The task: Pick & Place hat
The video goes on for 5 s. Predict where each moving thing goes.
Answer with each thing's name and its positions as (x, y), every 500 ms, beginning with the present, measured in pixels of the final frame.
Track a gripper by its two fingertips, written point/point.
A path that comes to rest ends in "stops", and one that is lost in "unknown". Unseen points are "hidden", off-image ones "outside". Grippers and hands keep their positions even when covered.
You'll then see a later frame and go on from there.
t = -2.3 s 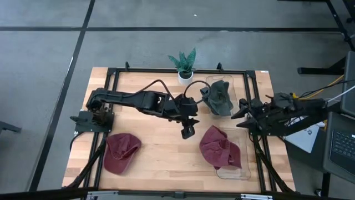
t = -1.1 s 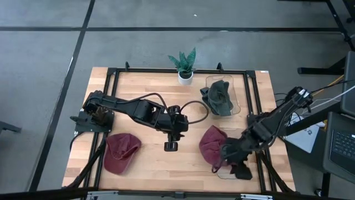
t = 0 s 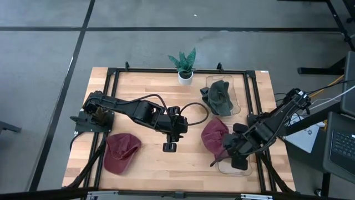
crumpled maroon cap: (219, 142) (219, 142) (218, 142) (222, 140) (229, 141) (227, 144) (226, 146) stops
robot's right gripper: (231, 155)/(231, 145) (228, 155)/(229, 146) (226, 152)/(227, 149) (233, 147)/(233, 147) (244, 150)/(244, 149) (240, 153)/(240, 153) (232, 161)/(233, 159) (234, 175)/(235, 166) (234, 146)/(234, 135) (242, 116)/(241, 104) (242, 113)/(239, 101)

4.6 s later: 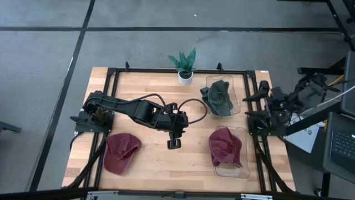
robot's left gripper: (184, 125)/(184, 131) (184, 123)/(185, 129) (184, 119)/(186, 124) (184, 118)/(187, 122) (184, 119)/(187, 124) (182, 120)/(184, 125) (178, 120)/(180, 125) (172, 129)/(172, 135) (152, 136)/(148, 142) (134, 136)/(129, 141) (121, 138)/(117, 141)
robot's right gripper: (243, 114)/(241, 102) (241, 113)/(239, 101) (230, 113)/(229, 102) (222, 108)/(222, 97) (223, 101)/(224, 92) (221, 103)/(224, 95) stops

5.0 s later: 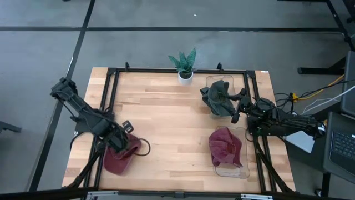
maroon baseball cap: (121, 153) (126, 157) (131, 162) (140, 163) (164, 150) (179, 142) (179, 142) (179, 142) stops
robot's left gripper: (121, 138)/(117, 141) (126, 148)/(121, 150) (128, 150)/(124, 152) (150, 159)/(146, 163) (179, 133)/(181, 137) (185, 130)/(183, 135) (174, 126)/(172, 133) (171, 125)/(165, 132) (174, 133)/(169, 139) (171, 137)/(170, 139) (169, 137)/(169, 137)

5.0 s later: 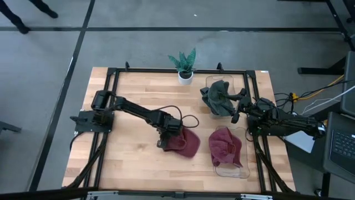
maroon baseball cap: (182, 141) (189, 130) (197, 119) (210, 120) (226, 124) (241, 134) (242, 139) (233, 141) (225, 143) stops
robot's left gripper: (169, 137)/(169, 137) (180, 130)/(180, 130) (191, 121)/(191, 121) (199, 116)/(199, 116) (217, 122)/(217, 122) (235, 138)/(235, 138) (243, 143)/(243, 143) (230, 157)/(230, 157) (220, 149)/(220, 149) (217, 149)/(217, 152) (223, 143)/(223, 151)

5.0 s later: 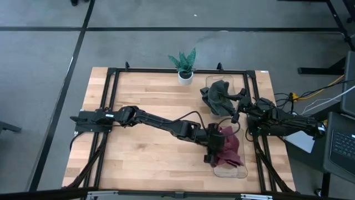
robot's left gripper: (223, 143)/(223, 151) (232, 139)/(231, 149) (217, 123)/(216, 134) (174, 111)/(174, 121) (153, 115)/(152, 124) (148, 116)/(147, 124) (145, 109)/(145, 118) (141, 110)/(140, 119) stops

